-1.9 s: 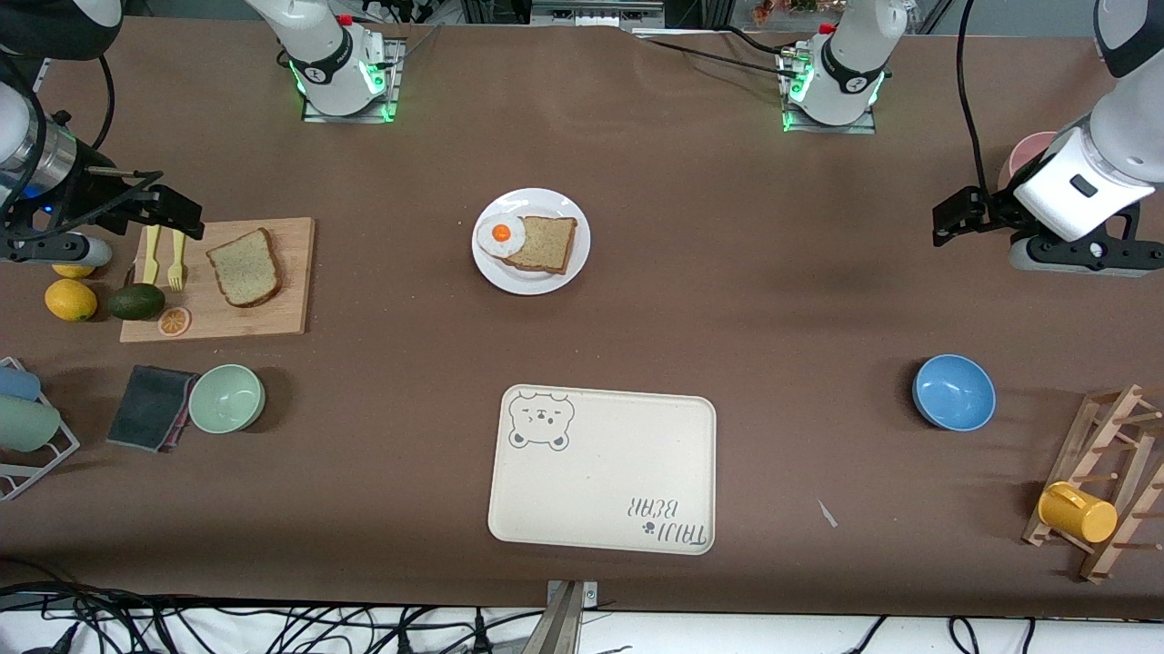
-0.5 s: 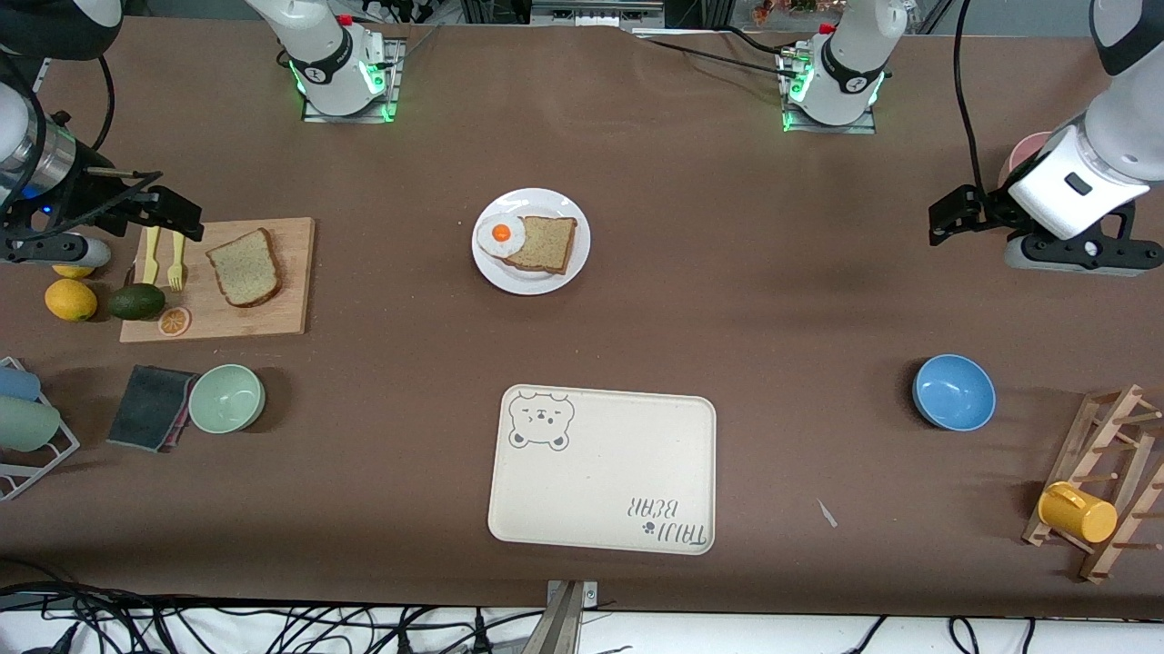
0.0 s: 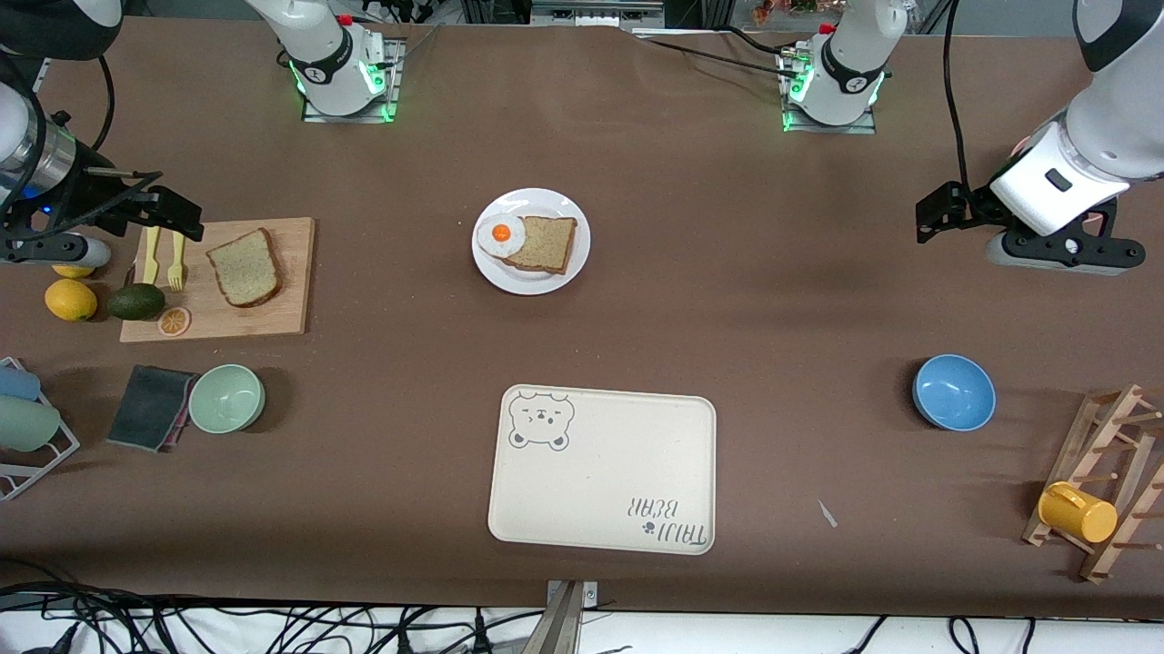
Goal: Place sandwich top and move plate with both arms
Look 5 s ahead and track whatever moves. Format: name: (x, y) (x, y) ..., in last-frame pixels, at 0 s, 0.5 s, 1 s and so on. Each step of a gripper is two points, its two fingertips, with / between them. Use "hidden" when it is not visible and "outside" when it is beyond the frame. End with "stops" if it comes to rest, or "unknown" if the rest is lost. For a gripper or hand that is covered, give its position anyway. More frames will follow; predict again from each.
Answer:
robot's right gripper: (125, 230)/(195, 234) (125, 230)/(195, 234) (125, 230)/(195, 234) (125, 230)/(195, 234) (125, 230)/(195, 234) (125, 230)/(195, 234) (125, 230)/(195, 234) (125, 229)/(195, 234) (125, 229)/(195, 234) (157, 237)/(224, 239) (236, 274)/(293, 273)

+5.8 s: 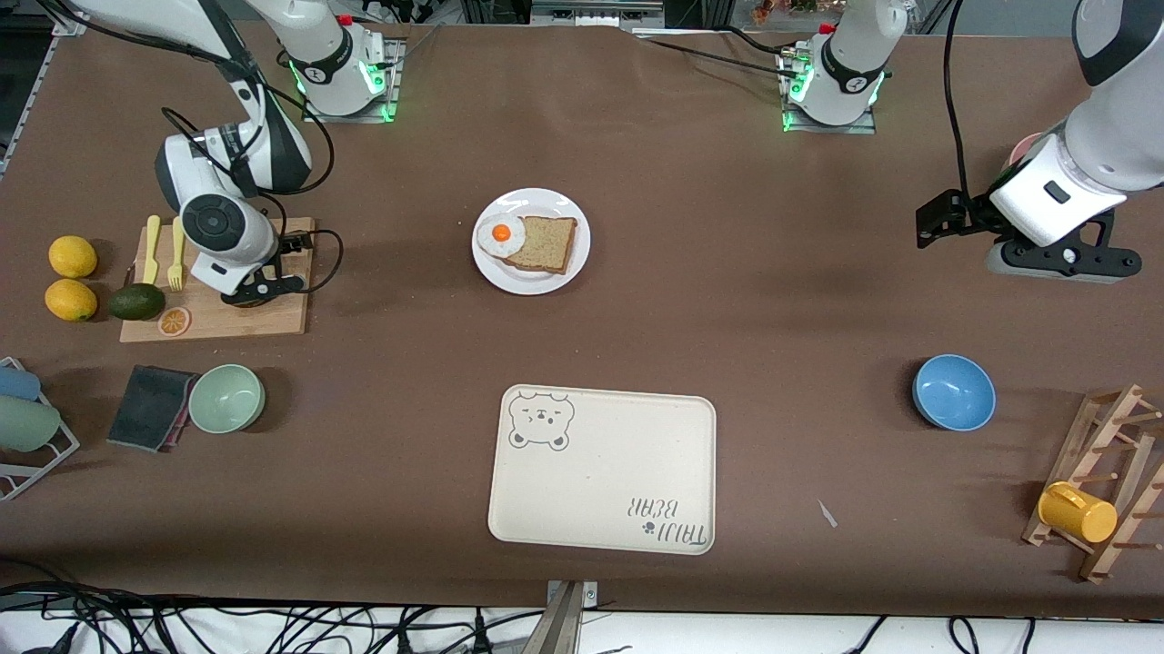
robot's left gripper: (921, 241)/(992, 248) (919, 241)/(990, 248) (917, 242)/(988, 249) (912, 247)/(982, 255) (895, 252)/(963, 261) (891, 261)/(959, 270) stops
robot's right gripper: (244, 256)/(294, 247) (258, 258)/(289, 251) (260, 263)/(276, 259) (263, 262)/(267, 261) (270, 241)/(274, 240) (380, 209)/(384, 208) (487, 216)/(490, 216) (529, 210)/(532, 209) (537, 221)/(557, 217) (510, 235)/(561, 226) (426, 252)/(484, 244)

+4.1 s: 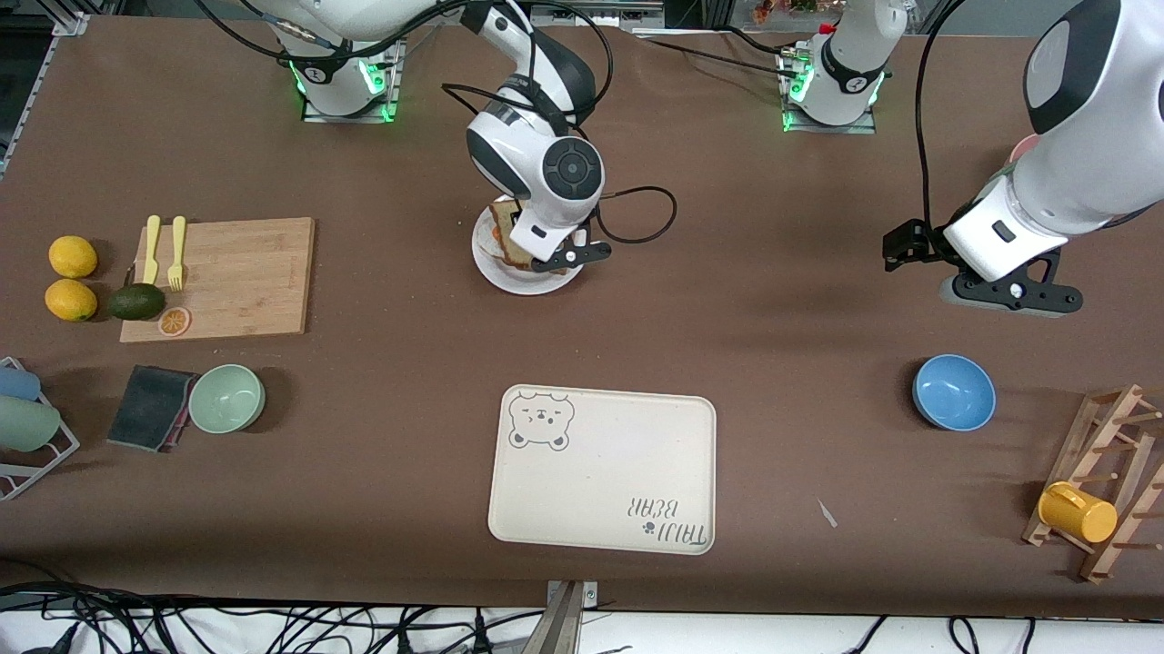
robot's left gripper: (889, 264)/(957, 274) (889, 264)/(957, 274) (889, 264)/(957, 274) (889, 264)/(957, 274) (871, 262)/(941, 275) (749, 268)/(809, 292) (658, 278)/(706, 301) (597, 259)/(638, 279) (579, 259)/(606, 276) (563, 245)/(576, 254) (566, 249)/(576, 257)
robot's right gripper: (534, 228)/(565, 222) (497, 236)/(550, 229) (397, 254)/(457, 246) (266, 233)/(331, 233) (152, 220)/(220, 222) (125, 219)/(195, 220) (127, 224)/(196, 225) stops

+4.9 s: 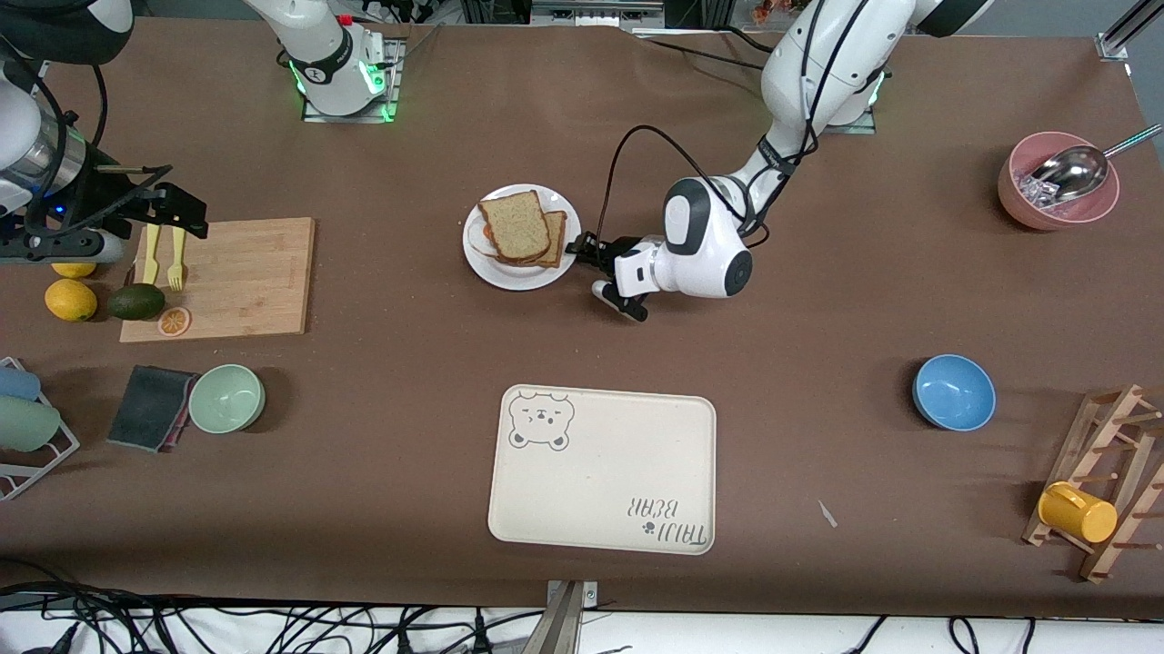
pale bread slice: (515, 225) (513, 225) (510, 227) (508, 237) (513, 262) (533, 320) (565, 401) (579, 434) (585, 445) (591, 456) (591, 456)
white plate: (522, 236) (520, 236) (518, 238) (517, 248) (522, 273) (543, 332) (576, 414) (591, 445) (598, 456) (604, 465) (604, 465)
brown bread slice: (531, 240) (529, 239) (527, 240) (526, 249) (533, 271) (557, 329) (593, 406) (608, 435) (613, 444) (618, 452) (618, 452)
fried egg: (491, 233) (489, 234) (487, 237) (486, 248) (489, 275) (508, 338) (541, 425) (557, 459) (565, 471) (573, 481) (573, 481)
robot's left gripper: (566, 247)/(577, 255) (565, 250)/(571, 255) (560, 250)/(562, 251) (559, 258)/(561, 259) (565, 277)/(566, 278) (595, 335)/(596, 336) (640, 412)/(641, 412) (648, 449)/(649, 449) stops

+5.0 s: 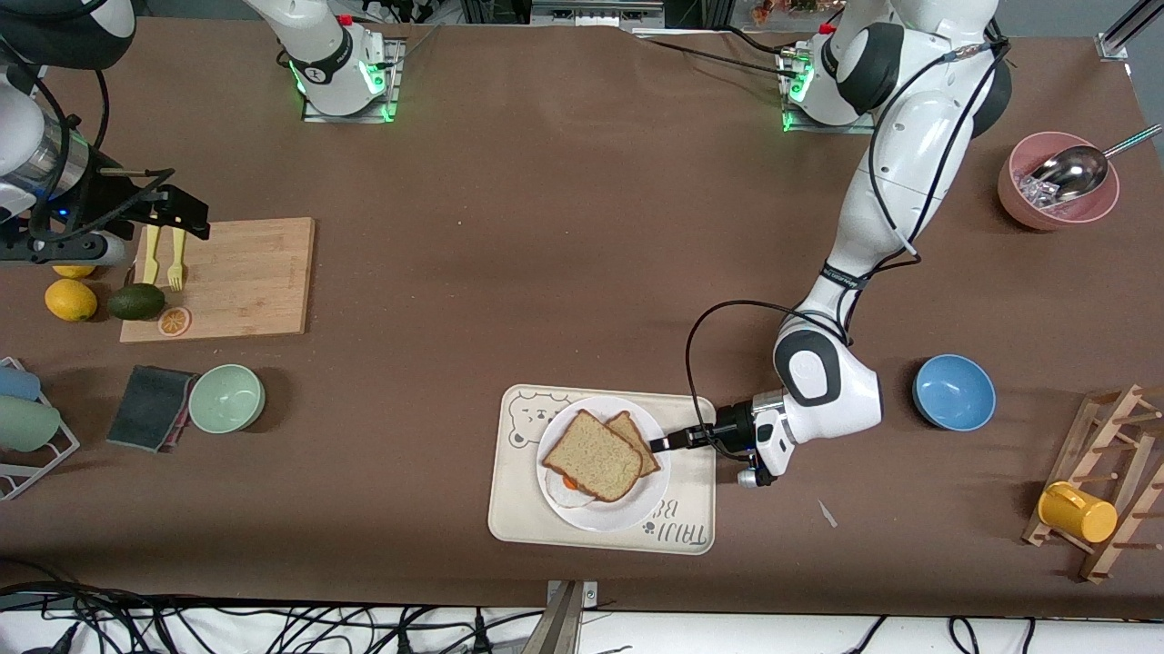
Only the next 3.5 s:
robot's left gripper: (650, 447)/(653, 447) (650, 447)/(668, 447) (669, 437)/(700, 444) (706, 404)/(751, 422) (781, 346)/(839, 371) (862, 269)/(933, 293) (929, 244)/(1007, 260) (948, 204)/(1027, 214)

